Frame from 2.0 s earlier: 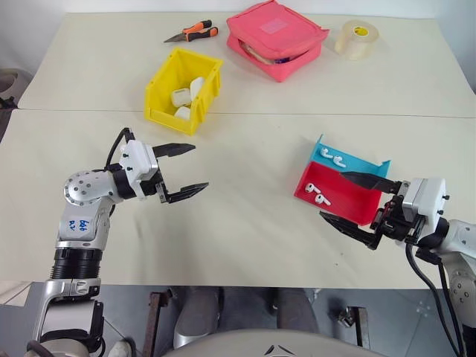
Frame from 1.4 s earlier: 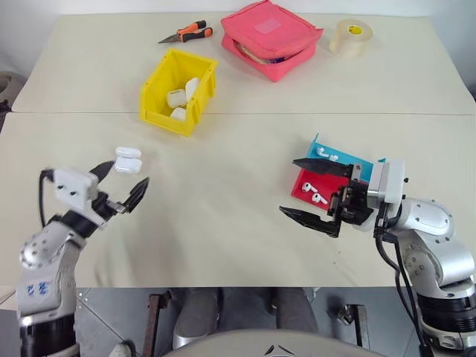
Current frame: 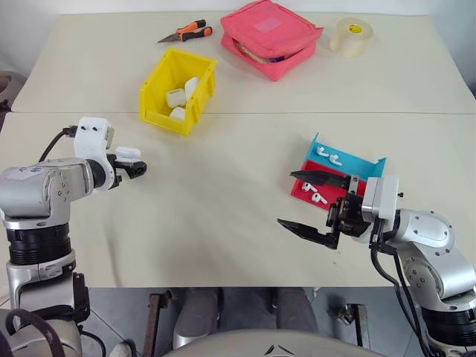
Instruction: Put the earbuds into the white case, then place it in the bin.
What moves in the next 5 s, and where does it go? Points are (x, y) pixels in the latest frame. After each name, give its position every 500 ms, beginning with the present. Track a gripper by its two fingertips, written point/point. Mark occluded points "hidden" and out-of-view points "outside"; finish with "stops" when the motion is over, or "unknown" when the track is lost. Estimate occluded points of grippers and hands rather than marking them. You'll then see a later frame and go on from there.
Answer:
white earbud case: (127, 161) (126, 161) (151, 148) (214, 150) (293, 164) (286, 174) (286, 176) (286, 174) (285, 173) (285, 173) (279, 178)
left gripper: (118, 158)/(145, 167) (115, 161)/(142, 167) (144, 150)/(168, 157) (206, 144)/(230, 165) (290, 152)/(306, 187) (283, 160)/(297, 197) (284, 162)/(297, 199) (283, 160)/(297, 196) (283, 159)/(297, 195) (283, 158)/(297, 195) (277, 164)/(290, 200)
right gripper: (290, 173)/(277, 219) (290, 172)/(277, 217) (295, 168)/(280, 213) (338, 180)/(317, 220) (416, 212)/(381, 243) (356, 184)/(332, 217) (328, 187)/(309, 214) (325, 189)/(315, 207) (321, 192)/(316, 204) (317, 196)/(314, 202) (320, 193)/(314, 202)

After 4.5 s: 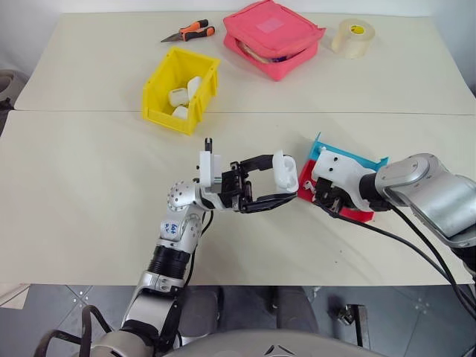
white earbud case: (285, 173) (279, 178) (274, 175) (274, 173) (275, 170) (276, 175) (279, 169) (270, 169) (261, 175) (267, 180) (280, 189)
white earbud: hidden (321, 197) (319, 155) (283, 156) (283, 155) (281, 158) (285, 156) (276, 161) (266, 168) (271, 173) (285, 181)
left gripper: (283, 158)/(297, 195) (277, 164)/(290, 200) (272, 162)/(285, 196) (272, 161)/(284, 195) (274, 158)/(286, 192) (274, 164)/(287, 196) (277, 157)/(290, 192) (268, 156)/(281, 191) (260, 161)/(273, 197) (265, 165)/(278, 202) (279, 172)/(289, 212)
right gripper: (317, 196)/(314, 202) (320, 193)/(314, 202) (319, 147)/(309, 158) (283, 147)/(274, 158) (283, 147)/(274, 158) (280, 151)/(275, 161) (287, 145)/(278, 164) (328, 158)/(308, 191) (380, 170)/(357, 202) (370, 145)/(351, 173) (354, 143)/(337, 163)

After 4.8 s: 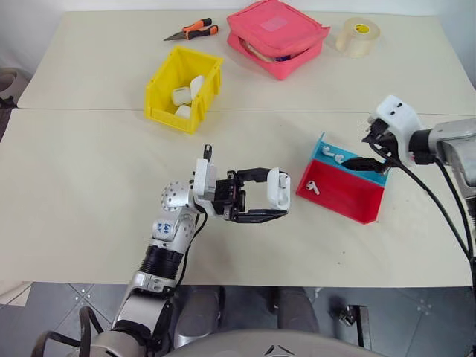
white earbud case: (279, 190) (280, 189) (281, 188) (281, 187) (281, 187) (289, 178) (293, 173) (293, 169) (292, 166) (289, 164) (287, 162)
white earbud: (284, 181) (286, 181) (286, 180) (286, 179) (286, 178) (295, 172) (298, 166) (299, 163) (297, 160) (294, 158) (292, 155)
white earbud: (341, 160) hidden (338, 160) (338, 159) (342, 160) (346, 144) (321, 152) (309, 161) (304, 164) (300, 164) (294, 169)
left gripper: (278, 173)/(289, 213) (280, 172)/(290, 212) (280, 171)/(291, 212) (280, 171)/(291, 210) (280, 170)/(292, 210) (288, 164)/(299, 202) (291, 160)/(302, 196) (292, 156)/(302, 192) (290, 155)/(301, 190) (288, 153)/(299, 187) (286, 152)/(296, 184)
right gripper: (361, 141)/(341, 164) (342, 147)/(331, 163) (337, 151)/(331, 163) (339, 153)/(334, 163) (343, 155)/(339, 165) (345, 141)/(338, 150) (323, 151)/(313, 159) (311, 160)/(300, 168) (306, 164)/(296, 171) (302, 163)/(292, 170) (292, 159)/(286, 176)

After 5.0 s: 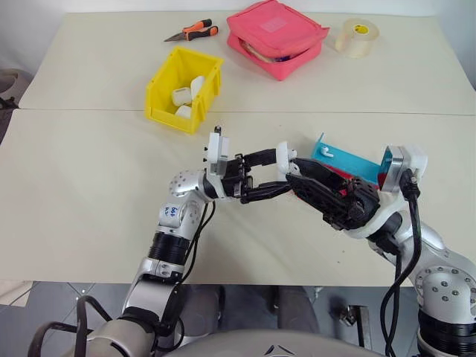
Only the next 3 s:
white earbud case: (287, 162) (289, 164) (274, 196) (282, 194) (233, 144) (184, 94) (166, 70)
left gripper: (286, 152)/(296, 184) (287, 151)/(298, 186) (278, 181)/(277, 214) (286, 178)/(284, 211) (230, 135)/(241, 155) (175, 91)/(197, 98) (154, 71)/(181, 72)
right gripper: (292, 159)/(286, 176) (313, 181)/(300, 205) (309, 180)/(306, 186) (277, 187)/(275, 191) (300, 170)/(288, 189) (323, 153)/(300, 187) (329, 148)/(303, 187)

